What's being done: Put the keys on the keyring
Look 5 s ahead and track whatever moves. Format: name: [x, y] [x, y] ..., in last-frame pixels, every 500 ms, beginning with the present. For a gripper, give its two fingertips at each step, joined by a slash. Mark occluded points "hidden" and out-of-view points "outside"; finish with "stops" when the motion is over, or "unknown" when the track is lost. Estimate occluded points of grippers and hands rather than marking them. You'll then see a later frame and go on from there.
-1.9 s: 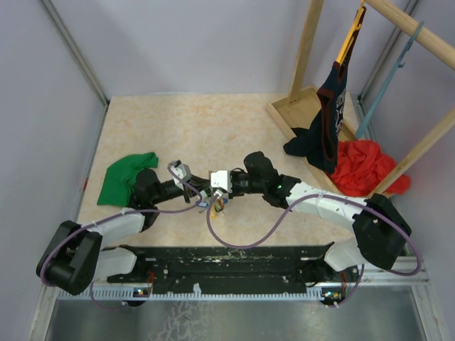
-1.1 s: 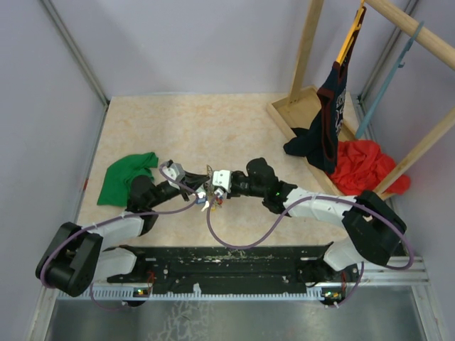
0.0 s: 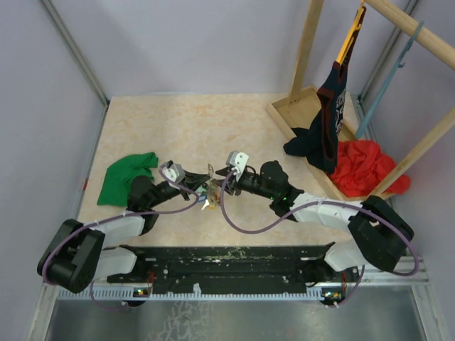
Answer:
robot's left gripper: [210, 176]/[210, 176] [210, 176]/[210, 176] [210, 176]/[210, 176] [210, 177]/[210, 178] [213, 179]/[214, 181] [216, 185]/[216, 186] [216, 185]/[216, 186] [215, 181]/[215, 183] [216, 183]/[217, 185] [217, 184]/[217, 184] [213, 181]/[213, 181]
robot's right gripper: [212, 179]/[215, 172] [211, 182]/[214, 176] [212, 176]/[213, 175] [215, 177]/[216, 176] [220, 182]/[220, 181] stops

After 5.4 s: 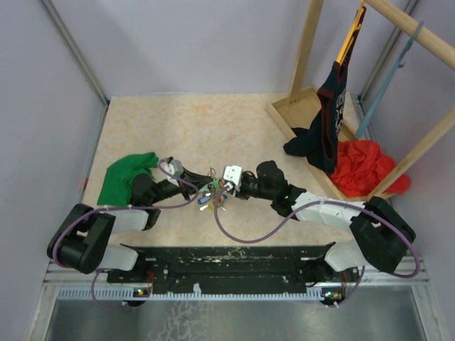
robot's left gripper: [212, 178]/[212, 178] [212, 178]/[212, 178] [212, 178]/[212, 178] [212, 177]/[212, 177] [211, 178]/[211, 178] [209, 175]/[210, 178] [213, 185]/[214, 187] stops
robot's right gripper: [223, 187]/[224, 180] [218, 183]/[221, 173] [216, 182]/[219, 175] [217, 179]/[218, 179] [213, 182]/[214, 181] [218, 178]/[218, 177] stops

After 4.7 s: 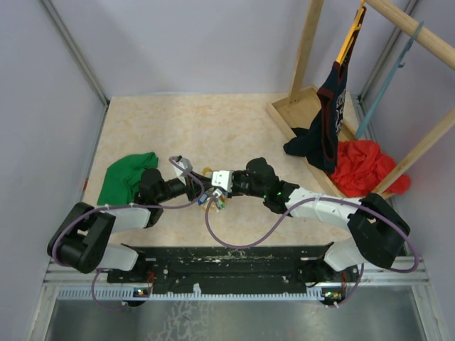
large keyring with colourful tagged keys: [213, 192] [213, 191] [213, 191] [214, 192] [214, 193] [213, 194] [221, 198] [228, 198] stops
robot's left gripper: [214, 181]/[215, 183] [213, 182]/[215, 185] [214, 183]/[215, 186] [213, 184]/[214, 188] [214, 185]/[215, 188] [214, 187]/[214, 187] [211, 182]/[211, 182] [222, 185]/[223, 188] [224, 187]/[226, 190] [219, 184]/[221, 186] [218, 184]/[220, 187]
robot's right gripper: [219, 179]/[219, 179] [218, 179]/[218, 178] [217, 182]/[217, 181] [216, 183]/[216, 182] [215, 184]/[215, 183] [216, 184]/[216, 184] [219, 181]/[220, 179] [241, 194]/[250, 184] [248, 208]/[260, 197] [249, 203]/[256, 197] [251, 200]/[252, 200]

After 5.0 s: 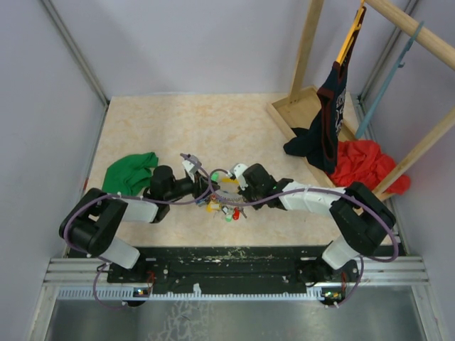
large keyring with colourful tagged keys: [225, 198] [226, 198] [226, 198] [226, 198] [225, 198] [222, 195] [220, 195] [221, 191] [223, 187] stops
robot's left gripper: [218, 184]/[220, 187] [225, 188]/[226, 191] [224, 185]/[225, 188] [223, 186]/[225, 188] [225, 188]/[226, 191] [228, 191]/[229, 194] [229, 191]/[230, 195] [232, 189]/[232, 191] [230, 188]/[230, 188] [228, 182]/[228, 182] [227, 182]/[227, 182]
robot's right gripper: [251, 200]/[251, 200] [246, 194]/[246, 193] [244, 199]/[256, 192] [246, 198]/[249, 196] [247, 197]/[248, 196] [239, 190]/[240, 190] [236, 191]/[237, 191] [234, 192]/[234, 191] [233, 191]/[239, 183] [235, 197]/[242, 188] [229, 193]/[235, 183]

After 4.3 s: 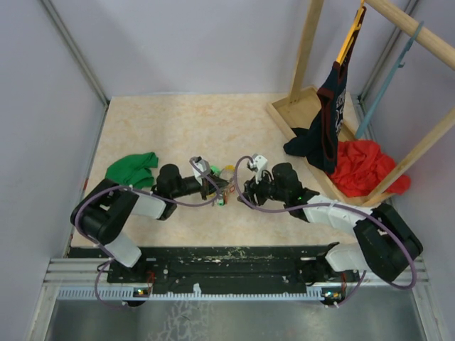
robot's left gripper: [229, 183]/[229, 183] [227, 182]/[227, 182] [227, 182]/[227, 182] [227, 182]/[227, 182] [217, 180]/[219, 184] [214, 177]/[216, 182] [217, 178]/[219, 182] [220, 177]/[222, 181] [222, 176]/[222, 176] stops
robot's right gripper: [237, 198]/[245, 189] [229, 193]/[236, 182] [226, 189]/[229, 182] [228, 188]/[229, 187] [228, 172]/[228, 171] [225, 171]/[225, 170] [225, 176]/[225, 175] [224, 177]/[224, 176] [223, 178]/[223, 177] [231, 178]/[231, 177] [230, 182]/[230, 181]

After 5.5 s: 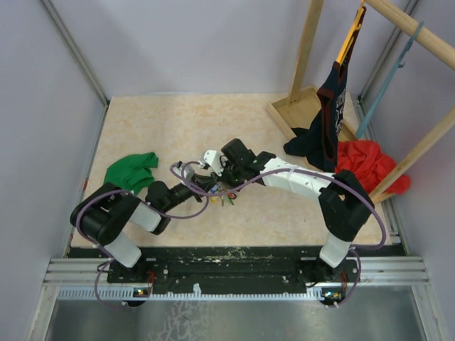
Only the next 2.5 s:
large keyring with colourful tagged keys: [223, 188] [223, 186] [230, 186] [234, 188] [239, 190] [243, 192]
robot's left gripper: [219, 178]/[219, 178] [217, 180]/[217, 180] [207, 171]/[211, 175] [176, 167]/[194, 176] [160, 175]/[179, 176] [160, 181]/[180, 180]
robot's right gripper: [227, 187]/[227, 186] [227, 181]/[227, 180] [246, 188]/[247, 187] [264, 201]/[272, 197] [276, 181]/[298, 178] [280, 185]/[302, 182]

